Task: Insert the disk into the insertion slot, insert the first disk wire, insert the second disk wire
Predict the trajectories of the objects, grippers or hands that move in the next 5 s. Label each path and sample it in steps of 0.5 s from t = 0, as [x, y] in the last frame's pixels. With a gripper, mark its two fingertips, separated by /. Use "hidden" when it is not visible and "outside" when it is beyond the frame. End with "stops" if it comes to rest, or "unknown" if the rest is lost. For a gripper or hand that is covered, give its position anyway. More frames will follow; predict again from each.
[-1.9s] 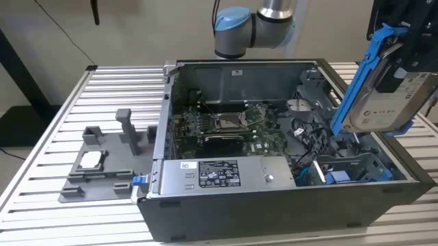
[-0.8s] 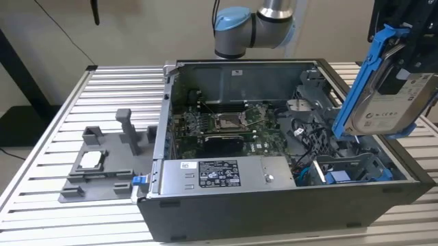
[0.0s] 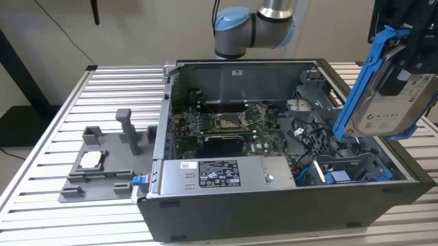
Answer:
hard disk in blue caddy: [395, 89] [393, 92] [390, 97] [387, 101] [384, 106] [380, 111] [376, 116] [374, 120] [372, 124] [370, 127] [367, 131]
gripper: [374, 85]/[385, 95] [373, 88]/[384, 98] [372, 92]/[383, 101] [369, 97]/[380, 107] [366, 102]/[377, 112] [363, 107]/[374, 117] [360, 112]/[371, 122] [357, 117]/[368, 127] [355, 120]/[365, 130] [354, 121]/[363, 132] [353, 125]/[362, 135]

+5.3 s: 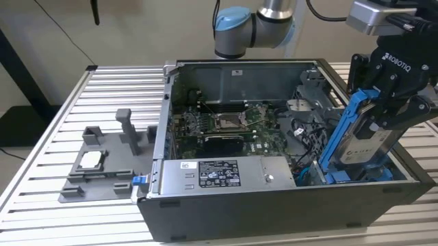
hard disk in blue caddy: [366, 133] [364, 135] [362, 138] [360, 141] [358, 145] [357, 148] stops
gripper: [352, 126]/[361, 137] [350, 128]/[359, 139] [348, 131]/[356, 142] [345, 135]/[353, 145] [343, 138]/[351, 148] [343, 138]/[351, 149] [343, 137]/[352, 149] [341, 135]/[354, 152] [341, 135]/[354, 151] [343, 138]/[351, 149] [343, 138]/[351, 149]

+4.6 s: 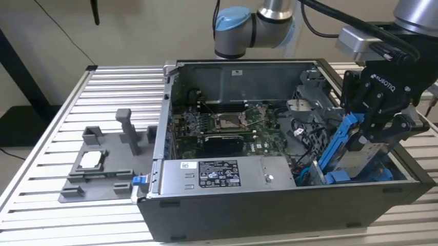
gripper: [343, 138]/[351, 149] [343, 138]/[351, 149] [343, 138]/[351, 149] [342, 136]/[352, 150] [340, 134]/[350, 148] [340, 134]/[351, 148] [339, 131]/[351, 148] [338, 131]/[351, 148] [338, 130]/[351, 148] [337, 129]/[350, 147] [333, 127]/[348, 148]

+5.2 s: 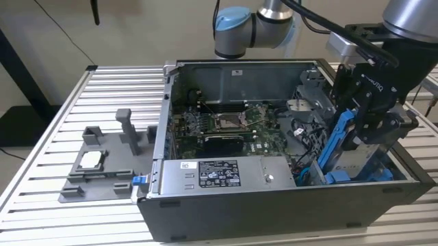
hard disk in blue caddy: [354, 148] [354, 147] [355, 146] [355, 146] [355, 147] [349, 162] [339, 187] stops
gripper: [333, 127]/[347, 148] [335, 130]/[344, 144] [336, 127]/[346, 142] [335, 126]/[346, 143] [337, 131]/[345, 143] [337, 133]/[345, 145] [337, 136]/[346, 149] [340, 129]/[351, 145] [343, 126]/[355, 142] [349, 124]/[360, 140] [347, 122]/[358, 138]

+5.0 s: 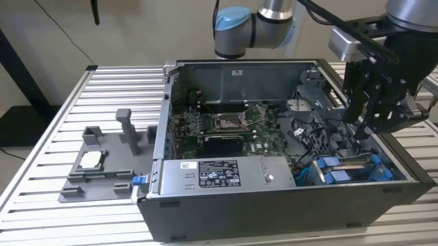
gripper: [347, 122]/[358, 138] [355, 121]/[367, 136] [355, 123]/[367, 138] [356, 126]/[365, 137] [359, 130]/[362, 134] [359, 130]/[362, 134] [359, 130]/[362, 134] [358, 130]/[361, 135] [354, 132]/[357, 136] [352, 133]/[355, 137] [349, 135]/[352, 139]

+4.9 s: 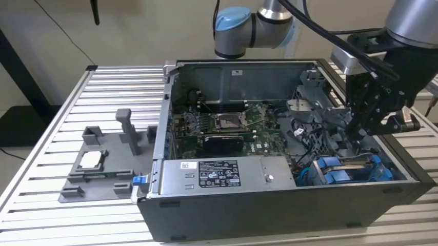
gripper: [350, 135]/[353, 139] [349, 137]/[352, 141] [351, 140]/[354, 144] [355, 145]/[358, 149] [357, 150]/[361, 154] [360, 152]/[363, 156] [360, 152]/[363, 156] [359, 152]/[362, 156] stops

